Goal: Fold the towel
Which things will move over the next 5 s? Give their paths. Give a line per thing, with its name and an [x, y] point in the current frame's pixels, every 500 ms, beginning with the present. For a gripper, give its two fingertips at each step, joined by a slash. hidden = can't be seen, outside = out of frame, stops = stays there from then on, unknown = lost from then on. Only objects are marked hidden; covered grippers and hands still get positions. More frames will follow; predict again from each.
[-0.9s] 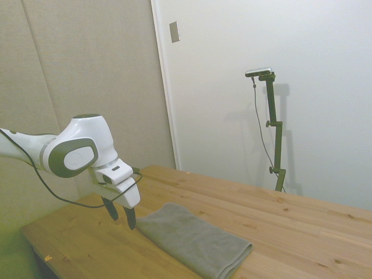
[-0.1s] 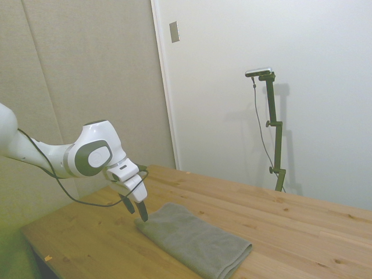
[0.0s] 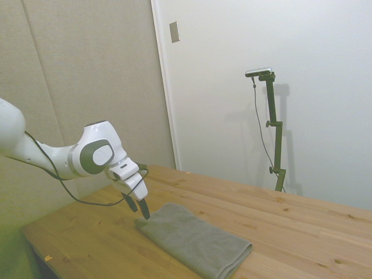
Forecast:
gray towel: [194, 239] [194, 239] [194, 239] [195, 239] [196, 239] [197, 240] [198, 240] [197, 238] [194, 232] [192, 229] [191, 228]
gripper: [148, 216]/[137, 210] [156, 215]/[149, 211] [162, 214]/[155, 210] [165, 219]/[157, 216] [170, 223]/[162, 220] [169, 223]/[162, 221] [166, 225]/[162, 223] [165, 218]/[165, 218] [167, 205]/[167, 205] [167, 202]/[166, 201] [167, 199]/[167, 199]

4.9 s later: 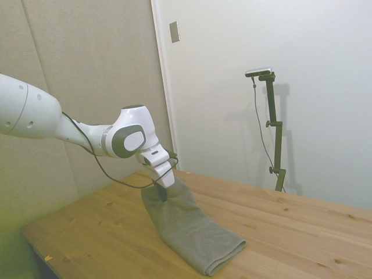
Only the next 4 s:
gray towel: [190, 228] [194, 229] [197, 230] [200, 233] [205, 239] [209, 242] stops
gripper: [166, 199]/[165, 199] [174, 200]/[174, 200] [178, 198]/[178, 197] [183, 205]/[183, 205] [198, 224]/[197, 224] [200, 226]/[198, 223] [197, 215]/[188, 203] [177, 209]/[164, 194] [151, 210]/[140, 199]

